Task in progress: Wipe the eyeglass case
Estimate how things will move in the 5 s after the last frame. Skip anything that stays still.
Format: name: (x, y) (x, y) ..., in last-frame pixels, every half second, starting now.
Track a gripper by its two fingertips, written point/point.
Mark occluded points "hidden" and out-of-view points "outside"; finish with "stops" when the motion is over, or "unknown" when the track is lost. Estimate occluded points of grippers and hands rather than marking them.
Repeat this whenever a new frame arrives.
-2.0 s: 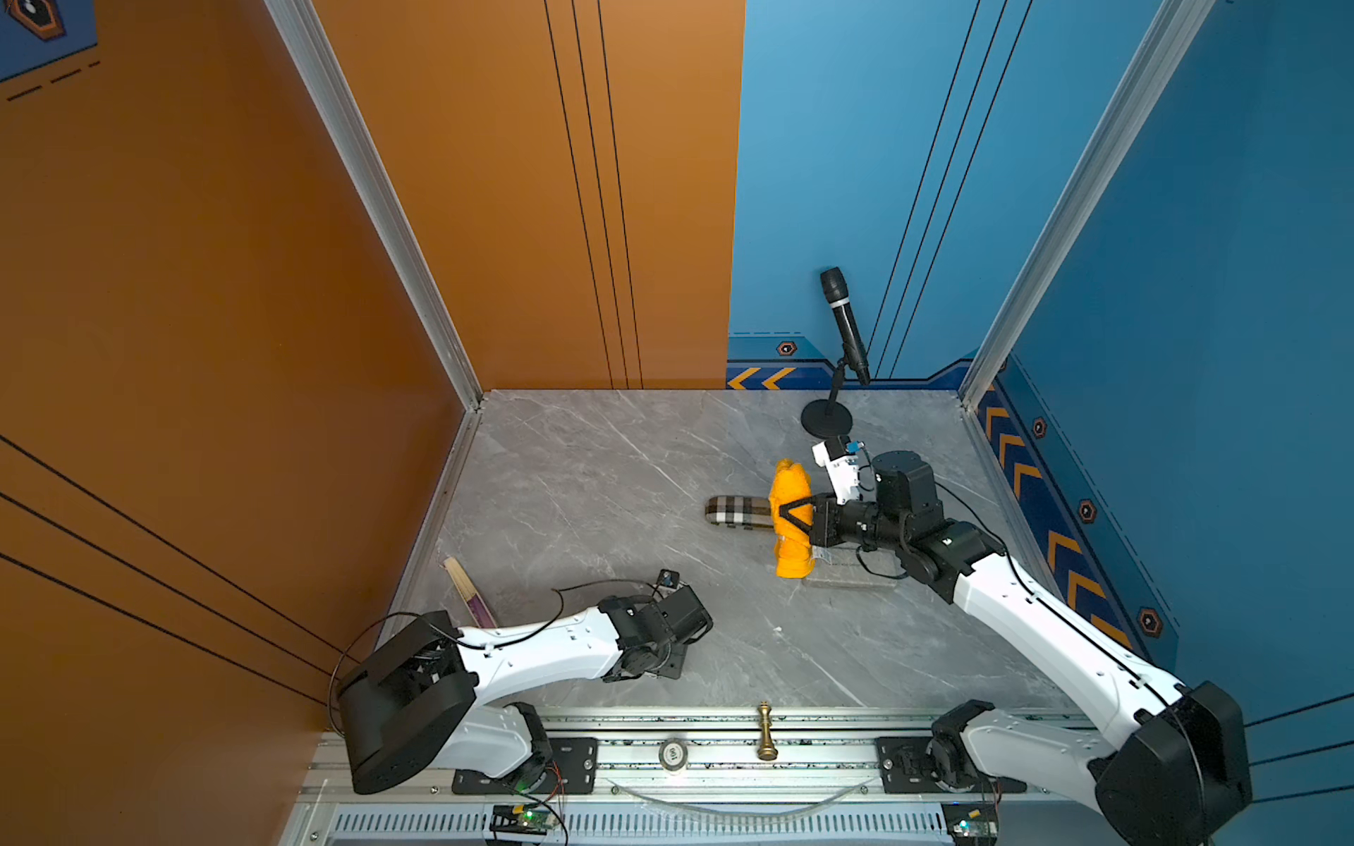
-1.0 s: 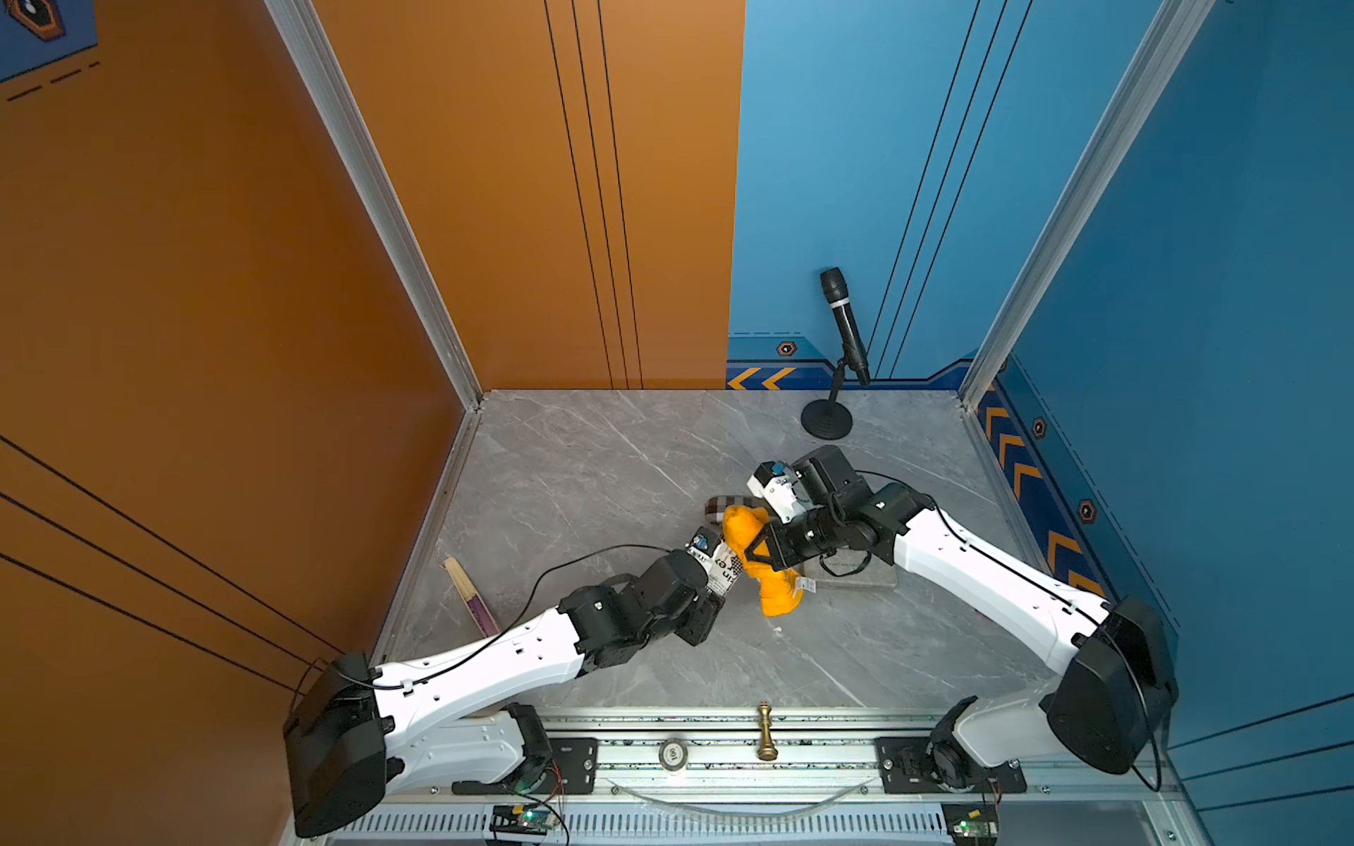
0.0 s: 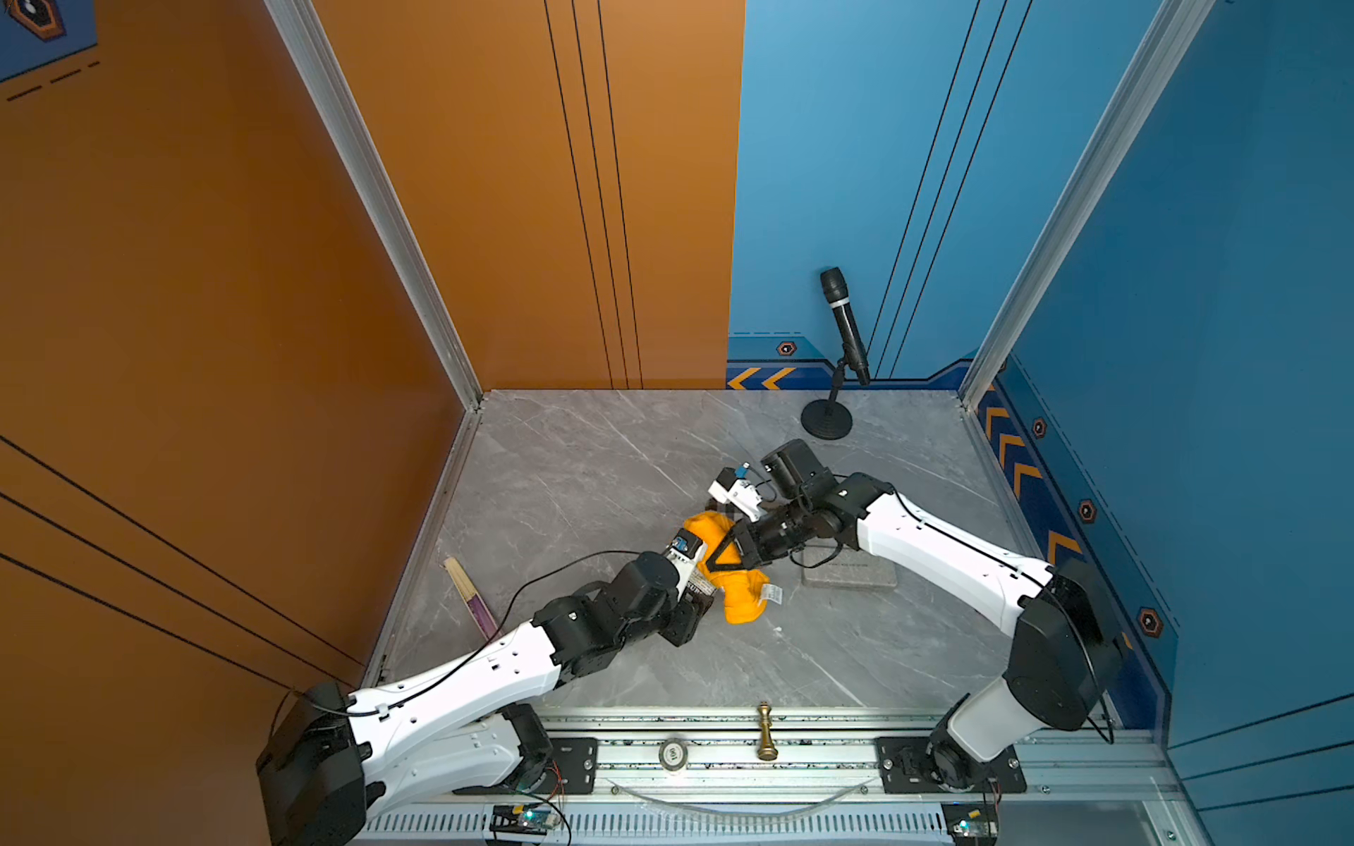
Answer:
orange cloth: (728, 565) (730, 563) (742, 537) (769, 523) (786, 470) (735, 499) (737, 521) (756, 537) (761, 541) (756, 531) (749, 498)
newspaper-print eyeglass case: (700, 580) (711, 571) (720, 563) (727, 557) (746, 549) (726, 550) (711, 539) (699, 526) (699, 529) (706, 538) (703, 520)
robot's left gripper: (682, 581)/(710, 599) (700, 572)/(723, 580) (712, 579)/(731, 579) (715, 579)/(733, 577) (719, 564)/(741, 577) (705, 540)/(720, 570) (697, 538)/(710, 567) (670, 531)/(687, 558) (673, 543)/(694, 573) (680, 560)/(699, 592) (652, 537)/(680, 556)
robot's right gripper: (711, 565)/(713, 564) (717, 565)/(719, 564) (733, 542)/(734, 540) (750, 534)/(752, 533) (786, 463)/(789, 463) (725, 495)/(727, 493) (760, 509)/(762, 508) (748, 535)/(750, 534) (757, 531)/(759, 530) (752, 519)/(754, 518) (768, 494)/(770, 494)

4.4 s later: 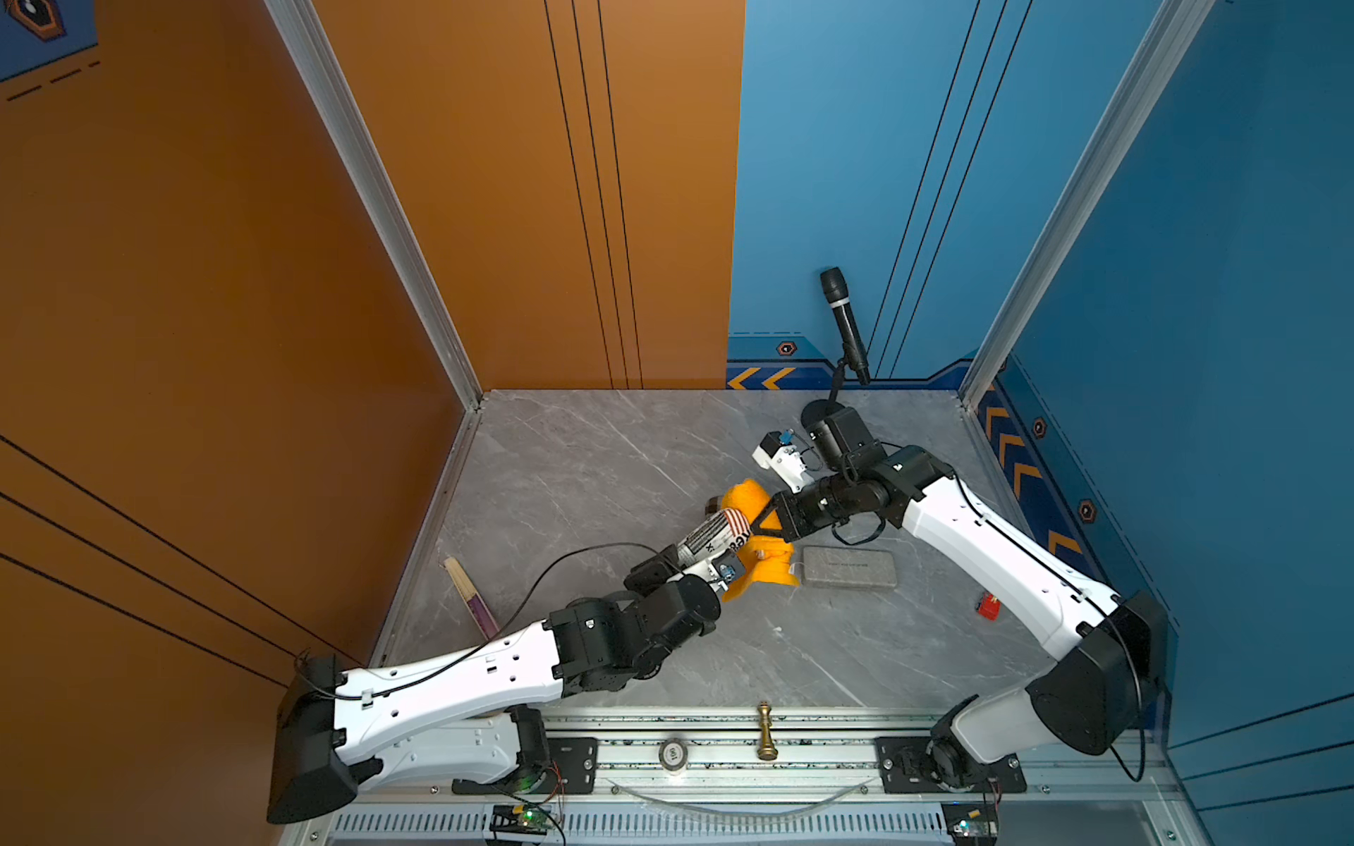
orange cloth: (757, 537) (750, 505) (743, 472) (736, 440) (724, 535) (732, 444) (728, 497) (715, 550) (768, 473) (810, 448) (821, 485)
newspaper-print eyeglass case: (707, 541) (704, 524) (701, 506) (698, 489) (696, 486) (698, 493) (696, 497) (696, 478) (717, 507) (732, 544) (723, 579)
robot's left gripper: (675, 551)/(696, 582) (660, 550)/(687, 575) (681, 513)/(691, 513) (703, 518)/(706, 517) (702, 516)/(707, 512) (707, 521)/(711, 518) (706, 526)/(711, 522) (703, 507)/(707, 502) (724, 549)/(728, 545) (711, 563)/(728, 580) (693, 578)/(703, 608)
robot's right gripper: (754, 528)/(756, 527) (771, 486)/(773, 486) (726, 514)/(728, 512) (729, 441)/(730, 440) (713, 530)/(714, 528) (722, 442)/(723, 441) (718, 498)/(718, 496) (708, 532)/(709, 530) (748, 419)/(749, 418) (807, 436)/(809, 436) (817, 480)/(819, 479)

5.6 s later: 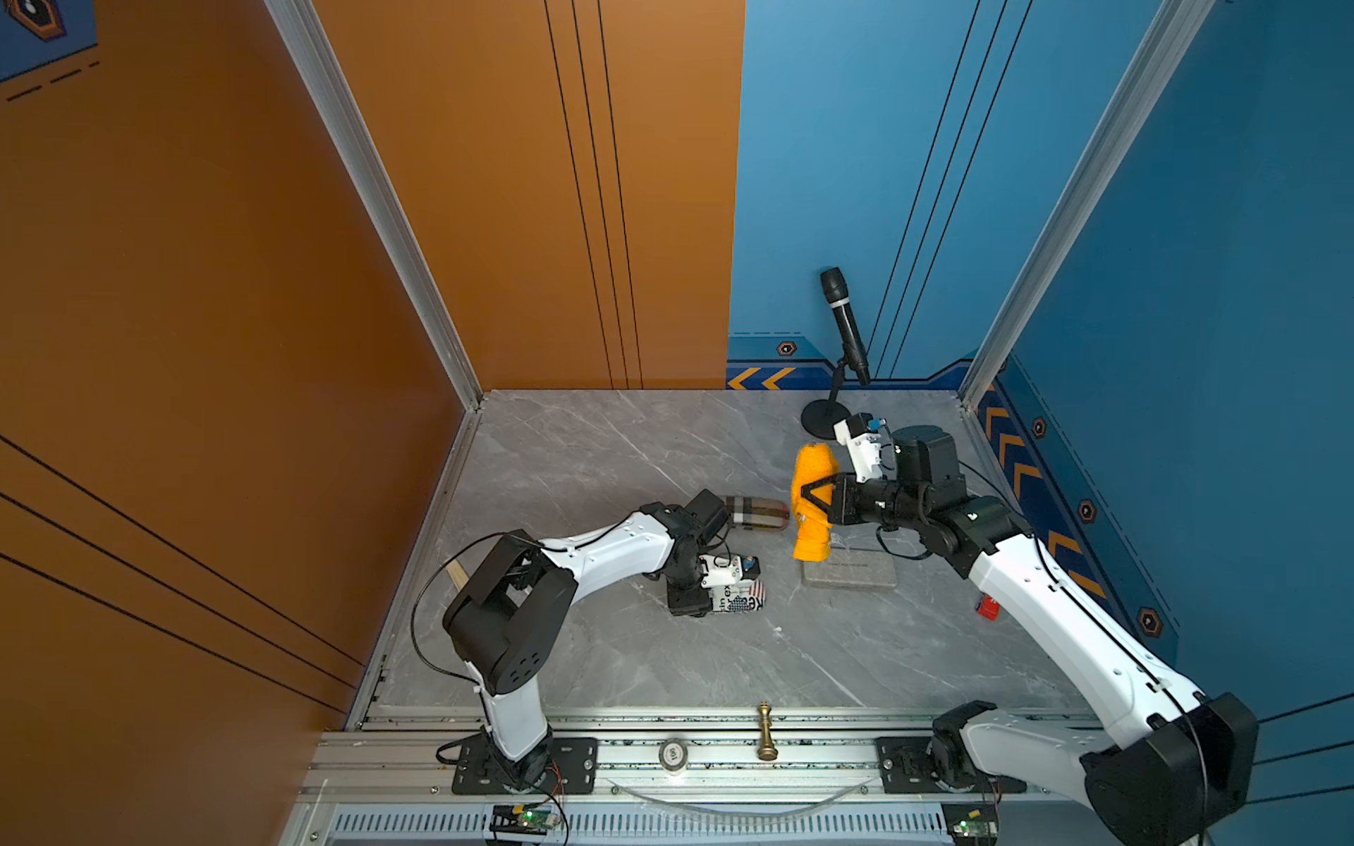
orange cloth: (812, 501) (806, 501) (806, 510) (808, 482) (798, 455) (781, 438) (806, 438) (809, 447) (812, 454) (809, 466) (794, 478)
robot's left gripper: (696, 583)/(699, 613) (687, 575)/(690, 604) (686, 567)/(690, 615) (690, 521)/(703, 573) (695, 463)/(720, 505) (718, 483)/(736, 521) (720, 495)/(735, 534) (727, 491)/(740, 531) (724, 505)/(735, 539) (723, 512)/(732, 535) (741, 498)/(754, 526)
robot's right gripper: (806, 490)/(808, 490) (799, 490)/(801, 490) (798, 498)/(800, 498) (802, 471)/(804, 471) (792, 445)/(794, 444) (775, 429)/(777, 429) (800, 429)/(803, 429) (803, 437)/(805, 438) (808, 447)/(810, 448) (807, 456)/(809, 457) (777, 468)/(779, 469)

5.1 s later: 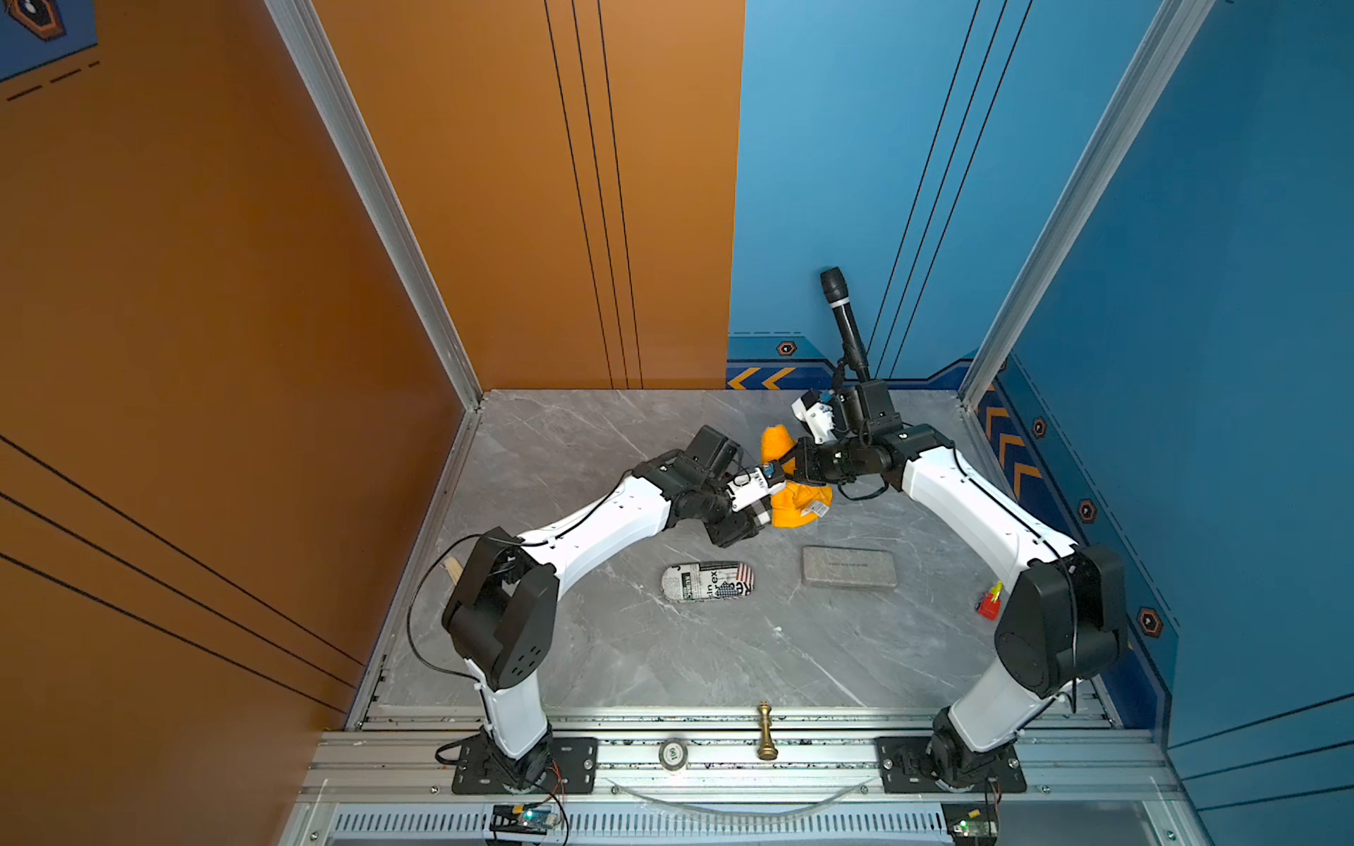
orange cloth: (791, 480) (772, 509) (772, 515) (769, 523) (755, 531) (751, 519) (773, 514) (796, 506) (778, 499) (785, 485) (766, 491)
plaid eyeglass case: (757, 508) (747, 531) (746, 537) (740, 544) (734, 539) (730, 538) (731, 515) (734, 501) stops
robot's left gripper: (742, 505)/(755, 533) (731, 521)/(749, 551) (732, 514)/(752, 543) (724, 523)/(744, 554) (718, 515)/(739, 544) (715, 513)/(736, 542) (711, 515)/(733, 544) (712, 498)/(735, 517) (722, 515)/(741, 526) (721, 512)/(738, 519) (717, 510)/(734, 516)
robot's right gripper: (773, 470)/(775, 471) (769, 495)/(771, 495) (748, 519)/(750, 519) (737, 535)/(739, 535) (740, 530)/(741, 530) (727, 513)/(728, 513) (770, 490)/(772, 490) (776, 507)/(778, 506) (770, 493)/(772, 491) (778, 478)/(780, 478) (748, 494)/(750, 493)

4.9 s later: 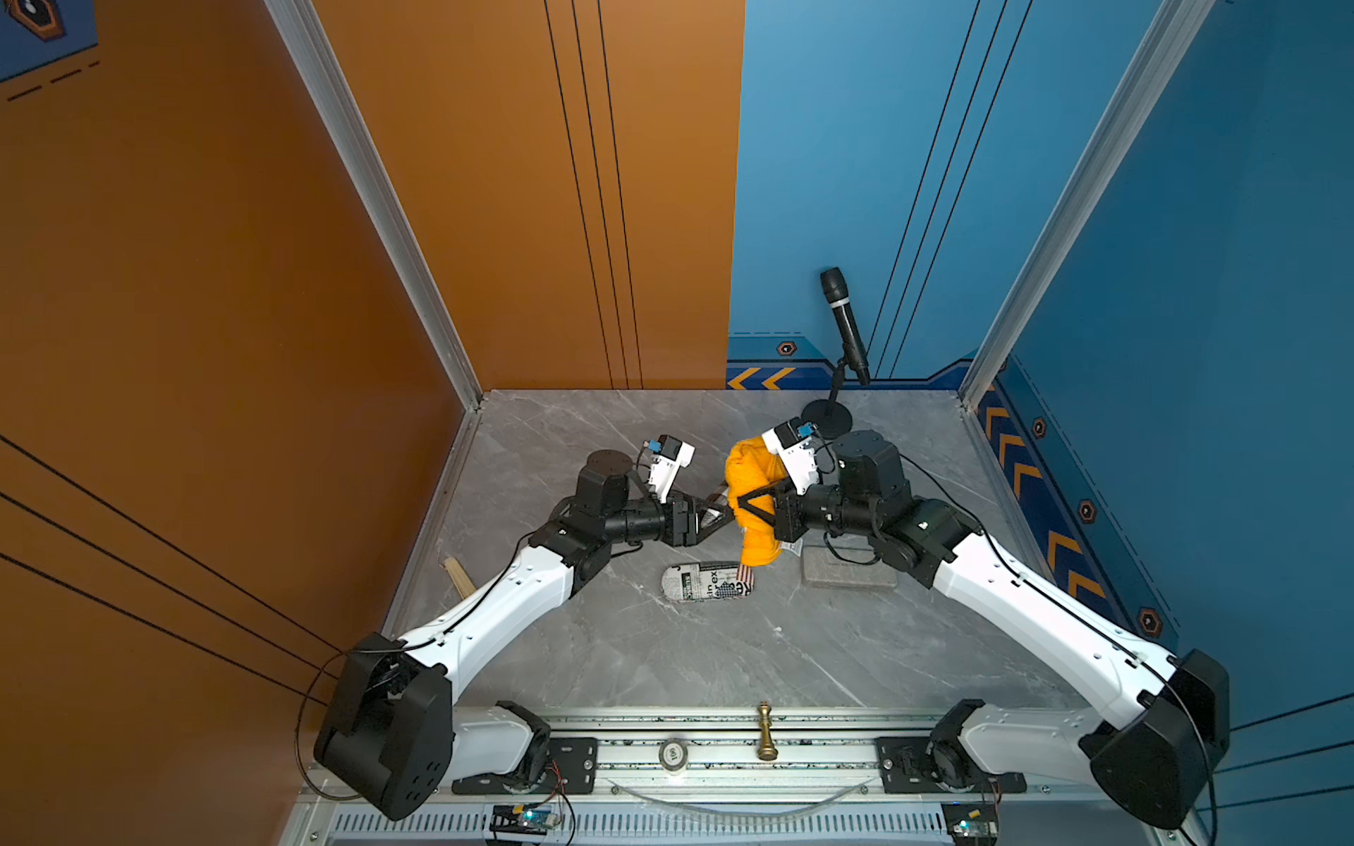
orange cloth: (753, 497) (819, 467) (817, 427) (748, 471) (732, 489) (752, 496) (777, 503) (802, 510) (787, 507) (773, 504) (759, 502)
plaid eyeglass case: (730, 503) (759, 495) (759, 516) (751, 523) (756, 528) (746, 524) (732, 518) (717, 512) (725, 527) (732, 542) (735, 553)
robot's left gripper: (717, 510)/(734, 516) (728, 511)/(743, 523) (721, 516)/(741, 551) (727, 505)/(731, 531) (729, 515)/(727, 540) (728, 518)/(727, 544) (715, 522)/(717, 551) (680, 513)/(697, 545) (698, 539)/(712, 576) (680, 530)/(699, 564) (696, 550)/(712, 586)
robot's right gripper: (742, 499)/(744, 497) (814, 457)/(816, 457) (812, 418)/(814, 418) (730, 472)/(732, 471) (741, 491)/(743, 490) (761, 496)/(763, 495) (758, 503)/(760, 503) (798, 501)/(800, 500) (770, 498)/(772, 497) (762, 502)/(764, 502) (751, 498)/(753, 498)

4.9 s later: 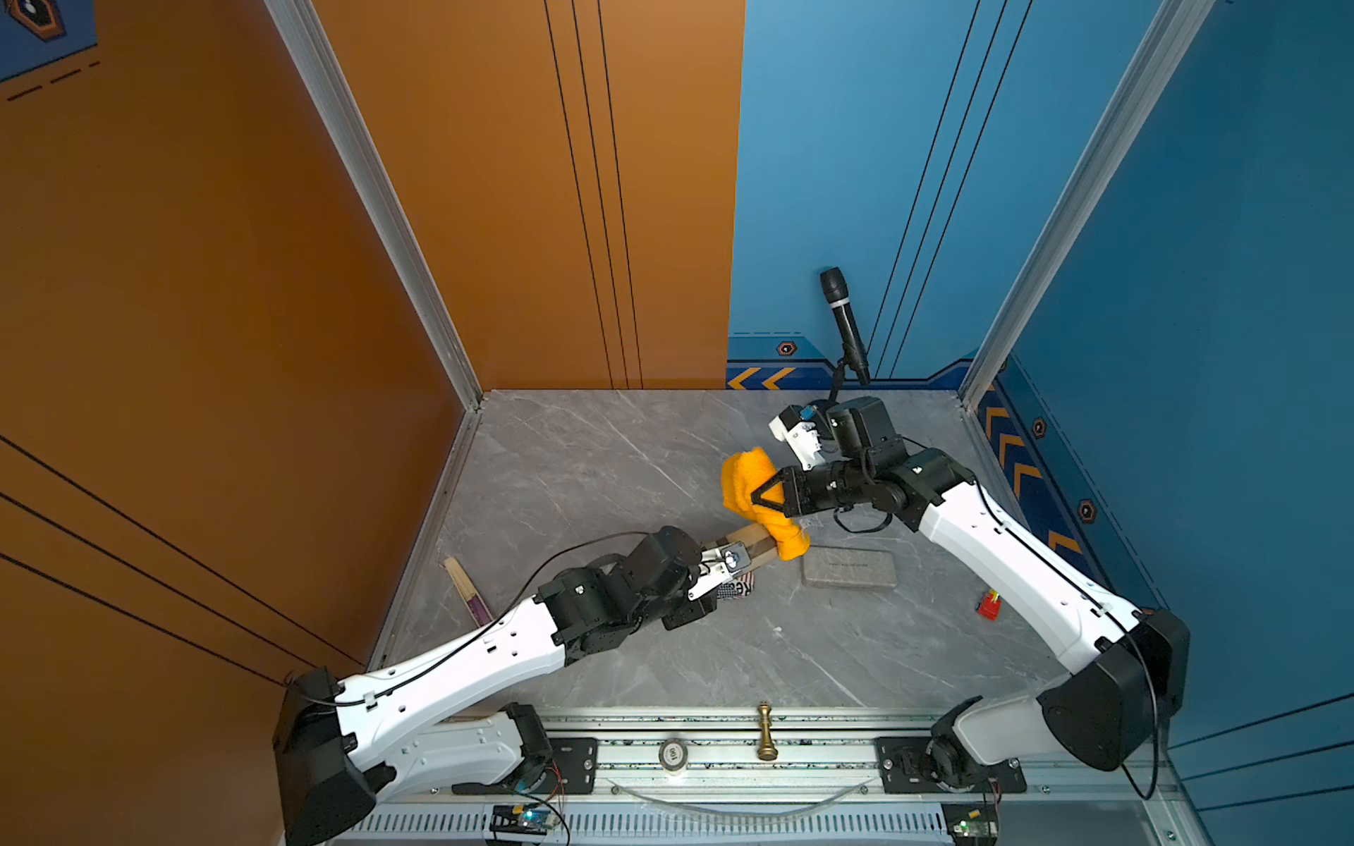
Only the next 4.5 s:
orange cloth: (762, 501) (749, 503) (762, 505) (774, 505) (765, 470) (755, 434) (748, 497) (762, 439) (722, 504) (764, 496)
plaid eyeglass case: (738, 554) (724, 550) (707, 516) (675, 463) (701, 461) (727, 459) (730, 456) (728, 458) (726, 441) (710, 433)
robot's left gripper: (698, 552)/(713, 588) (690, 545)/(708, 580) (666, 527)/(691, 558) (657, 493)/(682, 504) (713, 485)/(720, 488) (732, 502)/(734, 508) (724, 495)/(729, 495) (729, 504)/(735, 504) (722, 465)/(728, 462) (707, 470)/(723, 461)
robot's right gripper: (755, 497)/(757, 497) (746, 501)/(749, 500) (760, 498)/(762, 498) (777, 501)/(779, 500) (723, 499)/(725, 496) (755, 419)/(756, 417) (735, 514)/(737, 511) (763, 412)/(765, 411) (718, 509)/(720, 507) (774, 466)/(775, 465)

